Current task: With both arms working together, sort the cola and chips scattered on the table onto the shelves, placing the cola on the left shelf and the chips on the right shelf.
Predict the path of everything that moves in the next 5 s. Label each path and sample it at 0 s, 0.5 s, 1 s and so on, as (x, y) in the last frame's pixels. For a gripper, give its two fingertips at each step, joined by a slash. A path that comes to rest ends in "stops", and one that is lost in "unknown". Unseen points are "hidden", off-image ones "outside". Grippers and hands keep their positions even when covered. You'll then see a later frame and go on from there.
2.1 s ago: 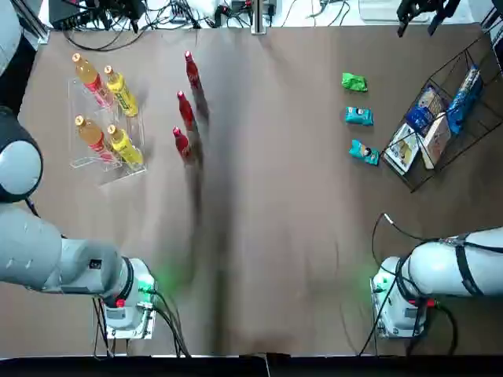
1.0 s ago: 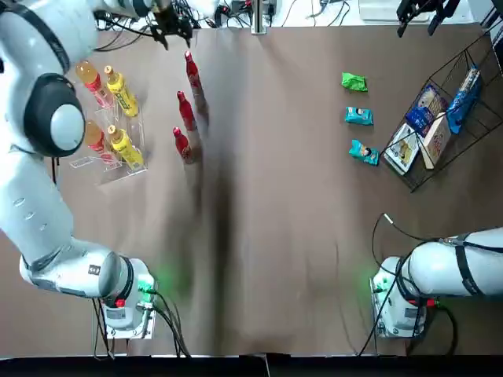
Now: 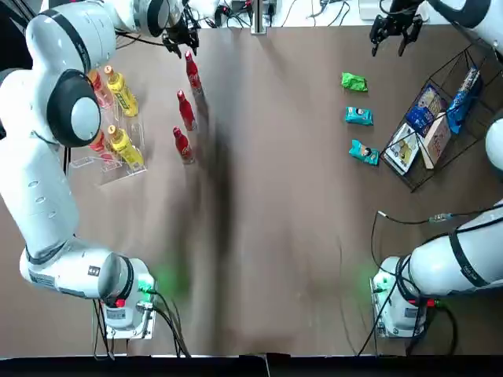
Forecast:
red cola bottle: (193, 73) (193, 73) (193, 73) (194, 74) (159, 62) (84, 60) (48, 84) (57, 109) (64, 122) (65, 131) (66, 135)
green chip bag: (354, 82) (354, 82) (354, 82) (354, 82) (354, 82) (354, 82) (356, 80) (380, 61) (426, 39) (475, 28) hidden
left gripper: (180, 58)/(196, 56) (183, 58)/(195, 56) (185, 58)/(194, 57) (185, 59)/(193, 57) (147, 41)/(157, 39) (65, 31)/(76, 28) (26, 56)/(39, 54) (37, 85)/(50, 84) (45, 99)/(58, 98) (48, 105)/(65, 106) (46, 79)/(73, 82)
right gripper: (373, 56)/(400, 56) (361, 56)/(380, 67) (355, 59)/(366, 76) (357, 67)/(363, 84) (359, 73)/(362, 88) (359, 75)/(362, 89) (360, 76)/(361, 84) (386, 56)/(388, 64) (431, 32)/(435, 39) (479, 20)/(484, 27) outside

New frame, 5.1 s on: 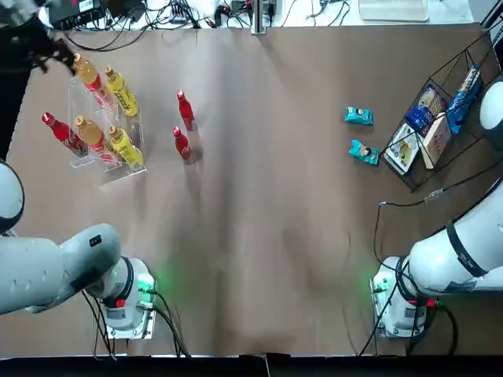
red cola bottle: (186, 112) (186, 112) (186, 112) (186, 112) (186, 112) (186, 111) (184, 108) (158, 90) (113, 84) (73, 88) (66, 95)
left gripper: (46, 71)/(75, 75) (123, 72)/(148, 71) (164, 84)/(186, 83) (174, 98)/(193, 98) (176, 101)/(189, 101) (176, 100)/(188, 99) (174, 95)/(183, 94) (148, 72)/(159, 70) (98, 63)/(109, 61) (52, 65)/(64, 62) (44, 74)/(56, 71)
right gripper: outside outside outside outside (481, 29)/(498, 34) (430, 54)/(446, 59) (379, 84)/(389, 90) (363, 106)/(369, 116) (360, 110)/(365, 120) (359, 113)/(362, 122) (365, 106)/(367, 112)

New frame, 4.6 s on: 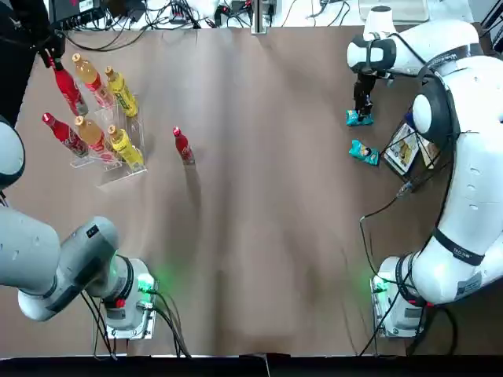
red cola bottle: (69, 89) (65, 97) (61, 104) (59, 107) (61, 108) (68, 107) (68, 110) (67, 114) stops
teal chip bag: (359, 118) (367, 107) (386, 89) (438, 55) (483, 37) (493, 51) (492, 57) (491, 64) (490, 68) (490, 68) hidden
left gripper: (48, 67)/(60, 64) (43, 76)/(55, 73) (39, 84)/(50, 81) (36, 88)/(48, 85) (38, 89)/(50, 86) (47, 88)/(58, 85) (54, 83)/(70, 82) (61, 78)/(82, 79) (88, 76)/(113, 79) (145, 109)/(169, 111) (160, 127)/(182, 128)
right gripper: (359, 115)/(362, 122) (366, 103)/(369, 110) (385, 84)/(388, 91) (438, 48)/(442, 55) (481, 30)/(486, 36) (491, 42)/(497, 49) (487, 40)/(499, 49) (483, 38)/(500, 49) (471, 40)/(496, 49) (423, 53)/(443, 57) (387, 82)/(404, 89)

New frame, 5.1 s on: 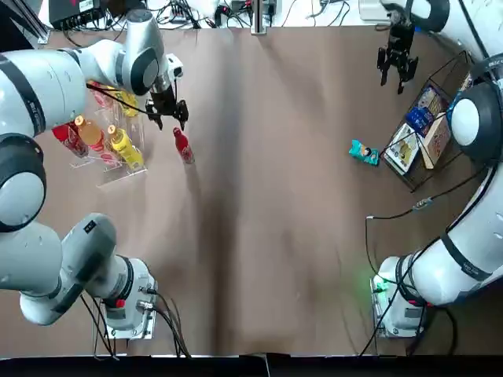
red cola bottle: (183, 146) (183, 146) (183, 146) (185, 146) (182, 135) (158, 99) (120, 84) (87, 75) (67, 78) (68, 81) (71, 84)
teal chip bag: (364, 152) (364, 152) (364, 153) (364, 156) (364, 155) (369, 136) (405, 99) (439, 67) (467, 53) (482, 60) (481, 76)
left gripper: (161, 130)/(183, 130) (166, 136)/(184, 134) (171, 136)/(184, 134) (175, 135)/(185, 134) (172, 123)/(182, 121) (148, 83)/(158, 80) (107, 63)/(118, 60) (69, 51)/(80, 48) (45, 56)/(56, 52) (44, 60)/(55, 56) (47, 64)/(57, 60)
right gripper: (383, 86)/(399, 93) (375, 122)/(387, 131) (364, 148)/(374, 157) (363, 153)/(369, 161) (366, 150)/(368, 157) (370, 129)/(373, 135) (405, 91)/(408, 97) (439, 59)/(443, 65) (468, 45)/(472, 52) (482, 52)/(487, 57) (480, 65)/(488, 69)

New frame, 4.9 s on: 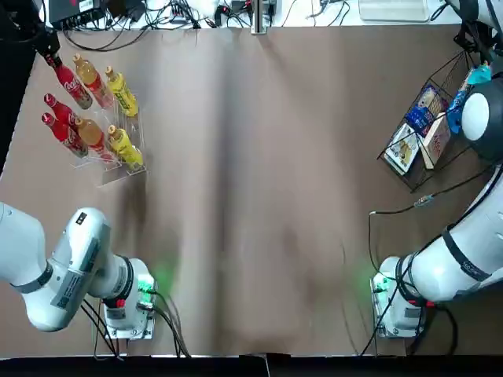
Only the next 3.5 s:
red cola bottle: (72, 83) (64, 86) (65, 93) stops
teal chip bag: (482, 75) (478, 85) (480, 84) (480, 85) (480, 85) (480, 85) hidden hidden
left gripper: (48, 64)/(58, 60) (39, 69)/(50, 64) (42, 71)/(55, 69) (51, 47)/(70, 51) (75, 31)/(100, 39) (101, 28)/(128, 36) outside outside
right gripper: (481, 64)/(487, 68) (474, 69)/(491, 73) (463, 70)/(494, 67) (436, 49)/(470, 50) (410, 37)/(444, 41) (389, 38)/(419, 43) (377, 40)/(405, 43) (373, 41)/(400, 42)

